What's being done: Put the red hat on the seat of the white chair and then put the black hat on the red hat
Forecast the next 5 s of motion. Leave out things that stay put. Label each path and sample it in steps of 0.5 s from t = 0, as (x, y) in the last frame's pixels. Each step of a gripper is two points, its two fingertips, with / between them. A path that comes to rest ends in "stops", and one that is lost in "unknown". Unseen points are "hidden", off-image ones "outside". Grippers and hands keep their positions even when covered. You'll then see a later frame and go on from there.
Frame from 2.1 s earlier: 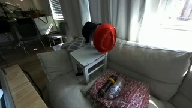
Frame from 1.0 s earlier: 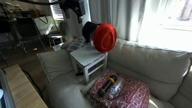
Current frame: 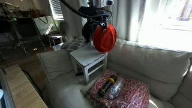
red hat: (105, 38) (105, 38) (105, 38) (105, 38) (106, 39) (107, 37) (107, 34) (102, 35) (93, 33) (87, 36) (79, 43)
gripper: (103, 33)/(92, 30) (103, 32)/(93, 29) (106, 34)/(96, 31) (107, 38)/(100, 34) (105, 39)/(102, 38) (105, 37)/(104, 37) (106, 31)/(105, 31) (93, 30)/(93, 30) (89, 27)/(88, 27) (80, 29)/(80, 28) (73, 35)/(73, 35)

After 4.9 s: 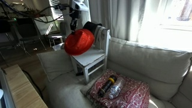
red hat: (79, 42) (81, 46) (83, 49) (84, 51) stops
gripper: (73, 35)/(73, 34) (76, 38)/(76, 38) (80, 41)/(81, 41) (84, 43)/(84, 43) (86, 43)/(89, 41) (87, 38)/(91, 35) (83, 27)/(85, 24) (78, 23)/(78, 19) (81, 26)/(80, 22) (85, 26)/(84, 23) (87, 28)/(87, 26)

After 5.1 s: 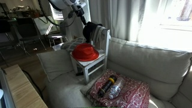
black hat: (91, 31) (90, 30) (88, 27) (82, 24) (77, 21) (76, 26) (76, 33) (78, 38) (83, 42) (83, 46) (83, 49)
gripper: (87, 28)/(87, 27) (87, 26)/(87, 26) (84, 22)/(84, 22) (79, 20)/(79, 19) (74, 14)/(74, 14) (72, 16)/(72, 16) (73, 28)/(72, 27) (78, 32)/(78, 31) (83, 37)/(83, 36) (84, 41)/(84, 41) (84, 45)/(84, 44)

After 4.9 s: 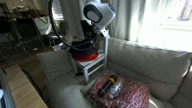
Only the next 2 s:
gripper: (84, 44)/(84, 43) (87, 47)/(86, 43) (90, 39)/(85, 34) (84, 25)/(79, 20) (72, 9)/(70, 5)

